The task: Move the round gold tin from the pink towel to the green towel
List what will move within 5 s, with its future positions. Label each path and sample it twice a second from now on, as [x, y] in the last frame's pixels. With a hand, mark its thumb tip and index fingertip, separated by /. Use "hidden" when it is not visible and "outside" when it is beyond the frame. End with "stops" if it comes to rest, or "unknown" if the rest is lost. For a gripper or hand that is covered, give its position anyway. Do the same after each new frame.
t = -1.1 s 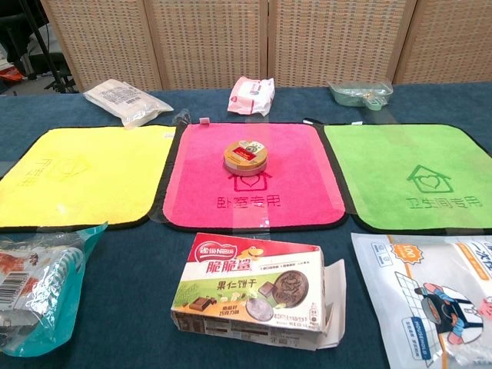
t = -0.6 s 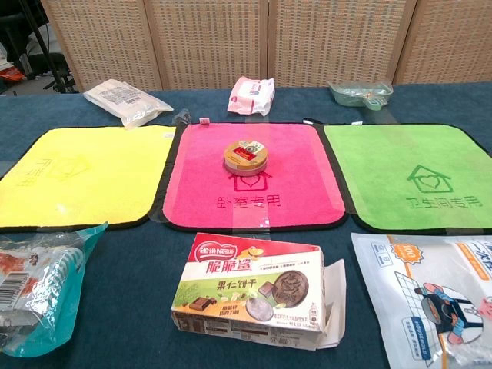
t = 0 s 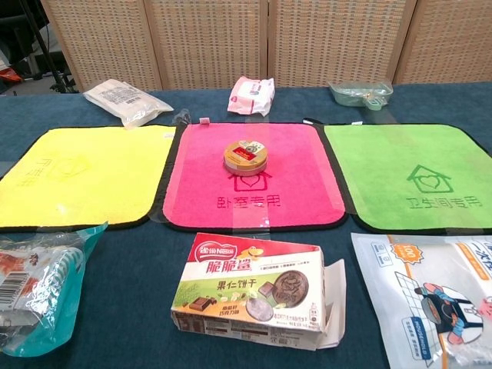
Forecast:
round gold tin: [245, 158] [245, 158] [245, 158] [245, 158] [245, 158] [245, 158] [245, 158] [245, 158] [248, 158] [267, 155] [281, 150]
five-fingered robot hand: outside outside [414, 134]/[355, 83] [370, 139]/[315, 99] [295, 147]/[249, 125] [257, 166]/[216, 147] [246, 172]/[208, 154] [248, 175]/[211, 159] [258, 176]/[221, 160] [278, 175]/[242, 159] [294, 171]/[259, 154]

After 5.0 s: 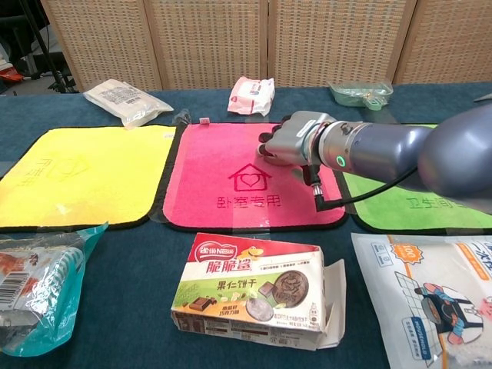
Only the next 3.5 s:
round gold tin: [281, 150] [297, 145] [313, 142] [339, 137] [364, 135] [371, 137] stops
five-fingered robot hand: [294, 171]/[259, 154] [308, 164]/[274, 148] [324, 161]/[291, 145] [348, 155]/[317, 139] [367, 153]/[338, 137] [373, 155]/[344, 138] [326, 118]/[279, 99] [387, 128]/[344, 81]

